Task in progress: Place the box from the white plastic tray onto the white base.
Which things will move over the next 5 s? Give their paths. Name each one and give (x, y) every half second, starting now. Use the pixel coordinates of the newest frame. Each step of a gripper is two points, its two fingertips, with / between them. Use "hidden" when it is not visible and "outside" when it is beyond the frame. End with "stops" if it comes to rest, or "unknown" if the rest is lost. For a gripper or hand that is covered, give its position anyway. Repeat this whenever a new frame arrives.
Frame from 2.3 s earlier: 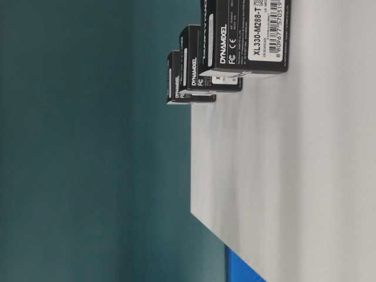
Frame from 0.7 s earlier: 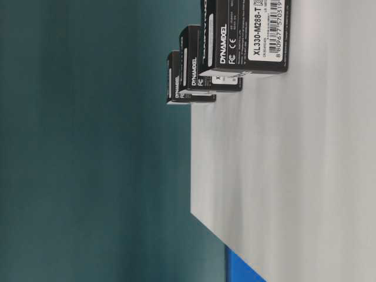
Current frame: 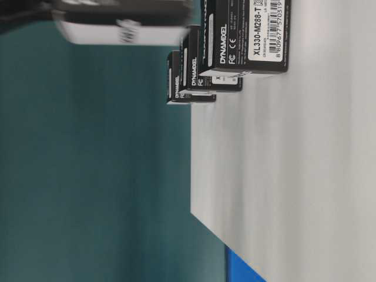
black and white Dynamixel box: (125, 18) (210, 21) (279, 23) (307, 23) stops
black robot gripper: (68, 6)/(73, 0) (155, 8)/(162, 0) (222, 12)/(230, 0) (247, 14)/(256, 0) (252, 12)/(262, 0) (253, 12)/(262, 0) (239, 32)/(278, 0) (116, 77)/(114, 45) outside outside outside

